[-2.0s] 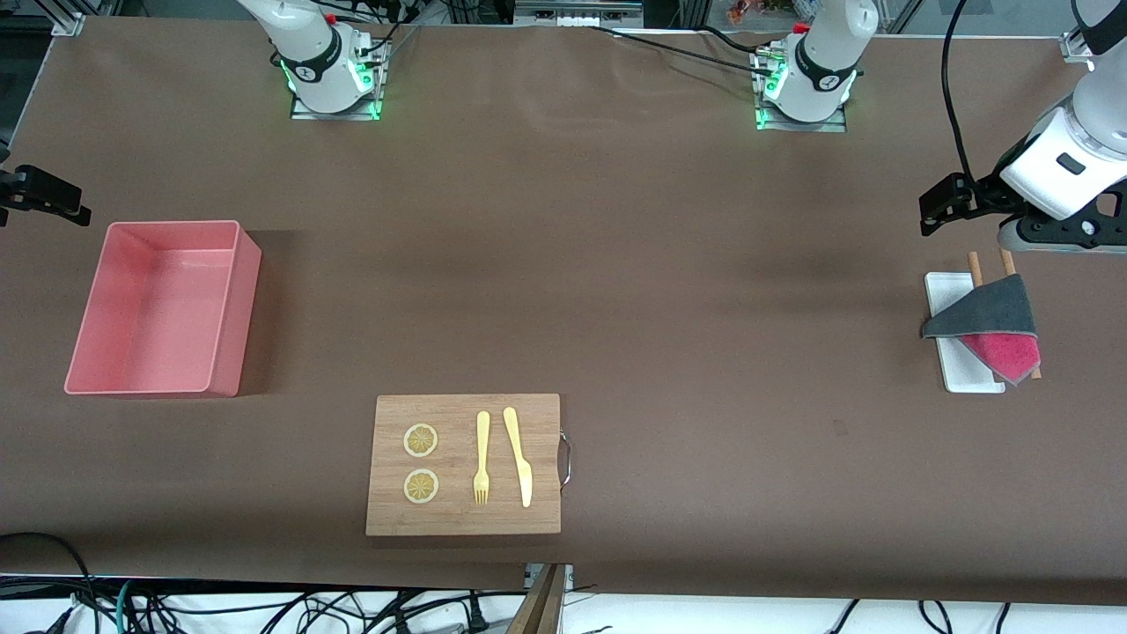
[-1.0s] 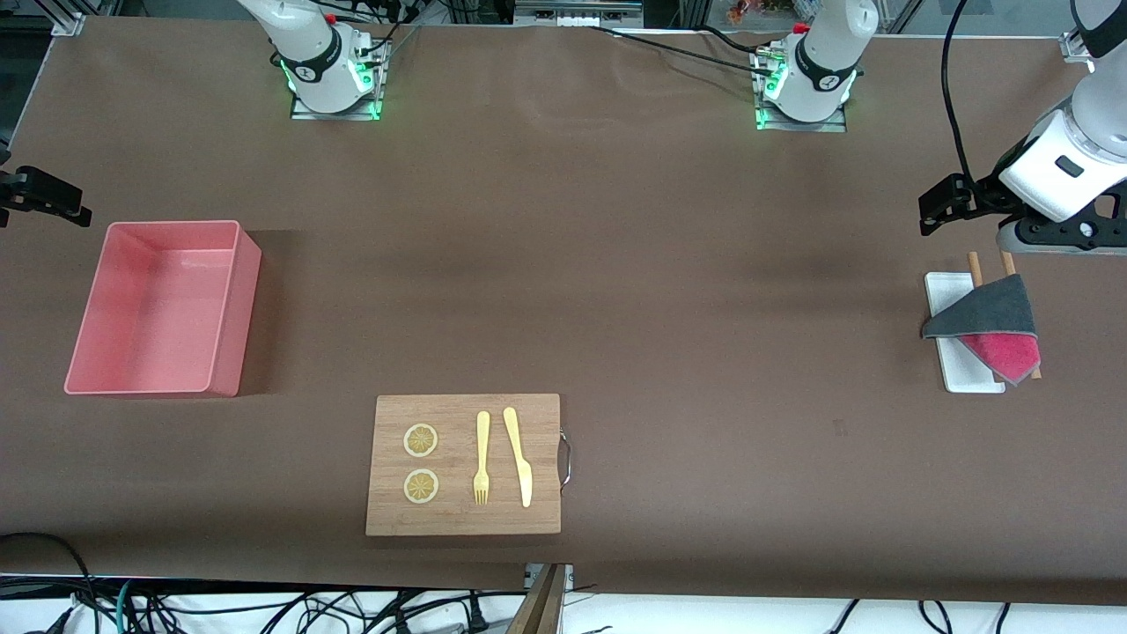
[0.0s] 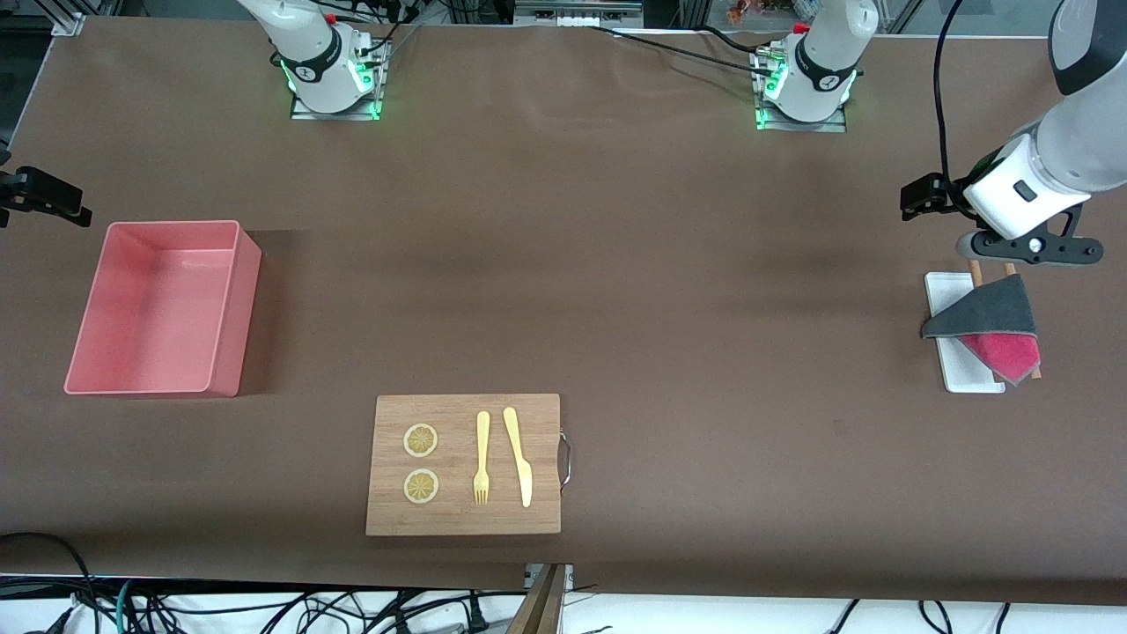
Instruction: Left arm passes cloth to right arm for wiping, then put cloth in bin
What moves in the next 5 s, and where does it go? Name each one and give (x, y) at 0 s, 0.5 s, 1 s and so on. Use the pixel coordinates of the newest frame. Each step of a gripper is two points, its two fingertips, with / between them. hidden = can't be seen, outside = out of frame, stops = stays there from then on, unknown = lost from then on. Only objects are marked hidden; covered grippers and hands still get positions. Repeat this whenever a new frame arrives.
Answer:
grey and pink cloth: (991, 326) (991, 326) (991, 326) (991, 326) (991, 326) (991, 328) (990, 331) (965, 343) (812, 344) (670, 318) (589, 298)
robot's left gripper: (906, 213)/(975, 219) (894, 251)/(954, 268) (888, 299)/(938, 325) (919, 325)/(957, 362) (927, 320)/(958, 353) (927, 323)/(942, 339) (932, 329)/(933, 330) (906, 336)/(907, 336) (841, 321)/(842, 322) (687, 294)/(688, 294) (575, 259)/(576, 260)
robot's right gripper: (8, 220)/(85, 220) (8, 220)/(85, 220) (7, 220)/(84, 220) (5, 220)/(82, 220) (3, 219)/(81, 220) (2, 219)/(79, 220) (2, 219)/(79, 220) (12, 225)/(88, 226) (41, 240)/(112, 239) (126, 257)/(188, 261) (235, 280)/(290, 297)

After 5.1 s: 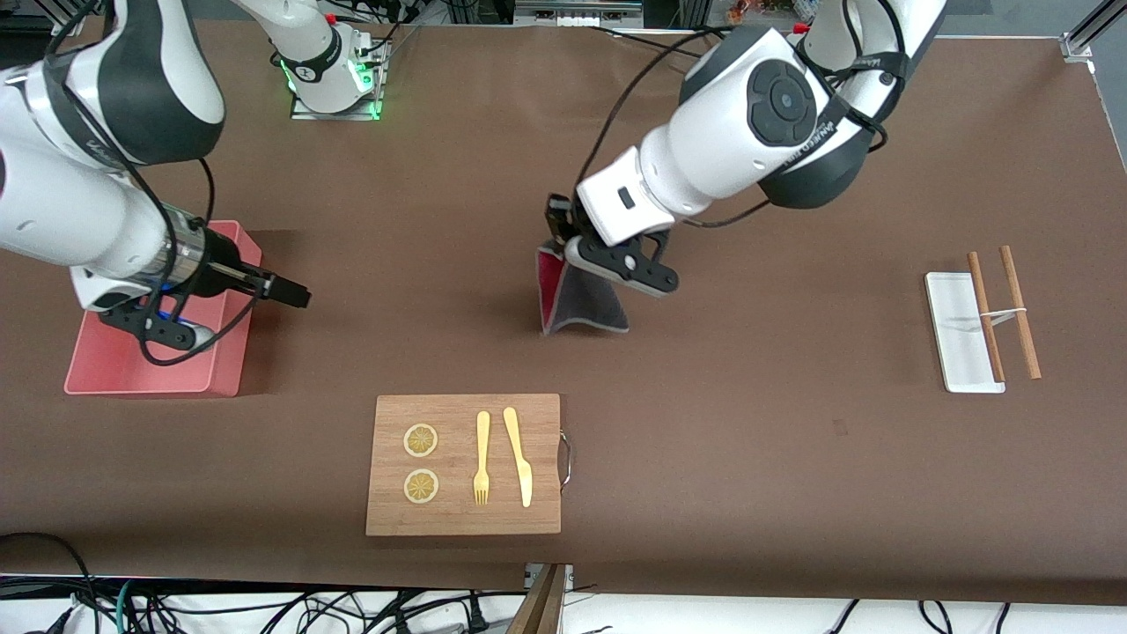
grey and pink cloth: (576, 294) (519, 251) (523, 255) stops
robot's left gripper: (556, 245)/(557, 246) (508, 211)/(509, 212) (496, 210)/(497, 211) (498, 214)/(499, 214) (500, 217)/(502, 217) stops
robot's right gripper: (252, 283)/(305, 301) (307, 301)/(354, 326) (371, 287)/(416, 315) (407, 274)/(450, 302) (439, 254)/(482, 284) (445, 236)/(489, 266) (444, 223)/(488, 252) (459, 219)/(483, 235) (466, 219)/(468, 221) stops

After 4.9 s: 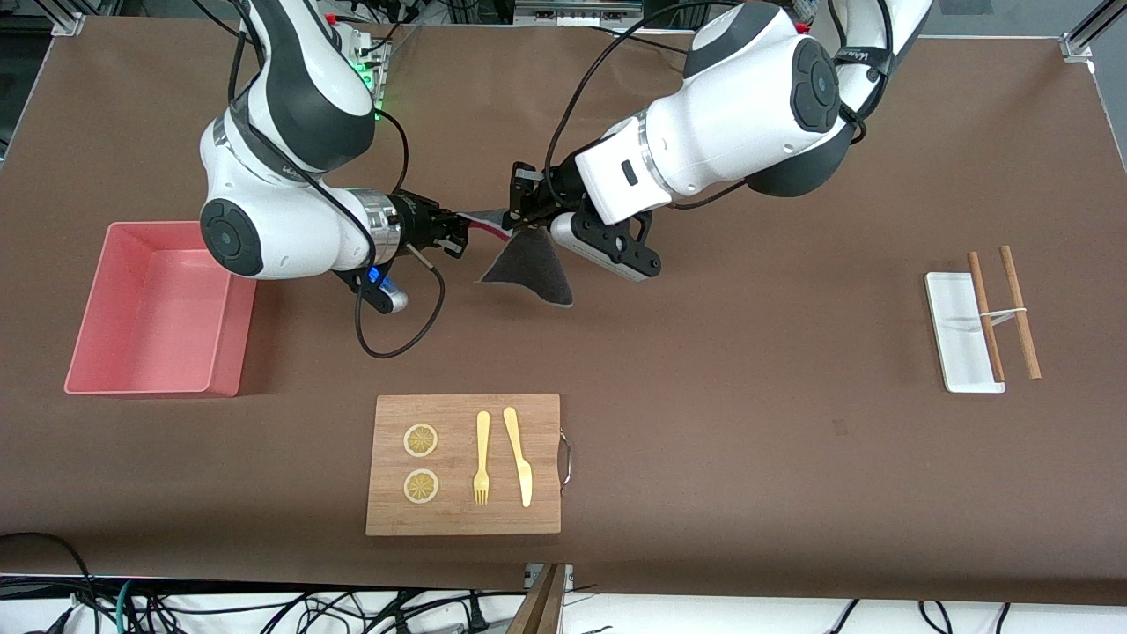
grey and pink cloth: (523, 261) (525, 264) (525, 264) (472, 259) (441, 265) (453, 290) (440, 304) (411, 309) (383, 314) (369, 319) (394, 325)
robot's left gripper: (504, 221)/(505, 221) (504, 221)/(505, 222) (504, 221)/(505, 222) (496, 217)/(514, 226) (567, 212)/(628, 239) (773, 246)/(840, 252) (926, 265)/(994, 260) (955, 264)/(1027, 261) (981, 281)/(1056, 281) (990, 280)/(1063, 279) (987, 249)/(1062, 249)
robot's right gripper: (465, 221)/(466, 221) (466, 228)/(467, 228) (465, 229)/(465, 230) (461, 232)/(462, 233) (461, 233)/(462, 234) (452, 255)/(453, 256) (397, 285)/(397, 285) (299, 302)/(300, 303) (275, 306)/(276, 306) (350, 312)/(351, 312) (409, 322)/(410, 323)

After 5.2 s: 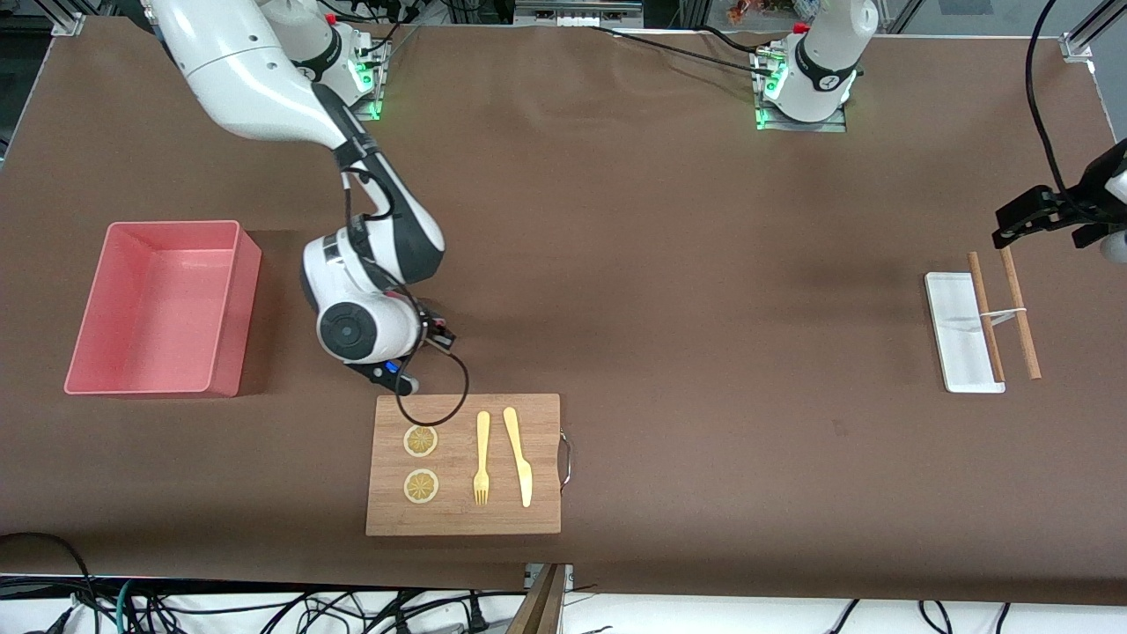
grey and pink cloth: (402, 328) (486, 334) (517, 327) (475, 326) (404, 328) (334, 319) (245, 288) (158, 257) (128, 262) (151, 283) (174, 303)
robot's left gripper: (998, 242)/(1073, 240) (999, 263)/(1072, 261) (990, 281)/(1062, 279) (885, 258)/(955, 261) (885, 254)/(954, 256) (913, 250)/(983, 260) (910, 249)/(980, 261) (914, 250)/(985, 261) stops
robot's right gripper: (434, 325)/(435, 325) (506, 319)/(507, 319) (511, 307)/(512, 308) (403, 313)/(404, 313) (322, 315)/(323, 315) (275, 304)/(275, 304) (178, 251)/(179, 251) (69, 204)/(70, 204) (77, 240)/(78, 240) (126, 274)/(127, 274) (162, 311)/(163, 311)

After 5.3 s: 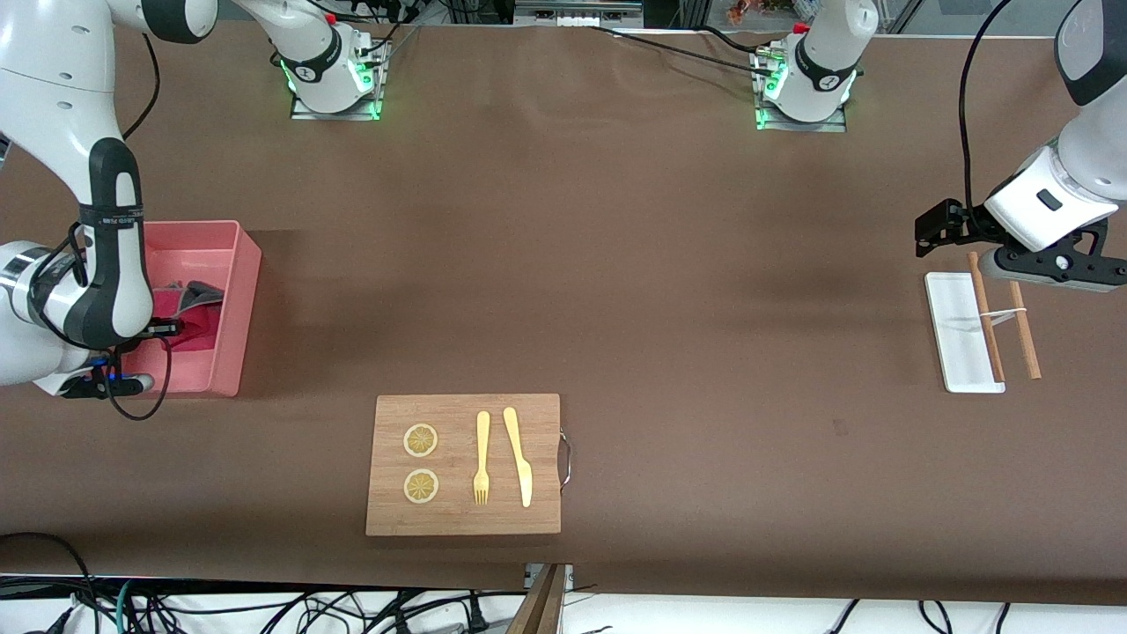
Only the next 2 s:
robot's right gripper: (164, 322)/(178, 322) (88, 296)/(141, 293) (29, 257)/(102, 244) outside/(40, 209) (51, 184)/(129, 193)

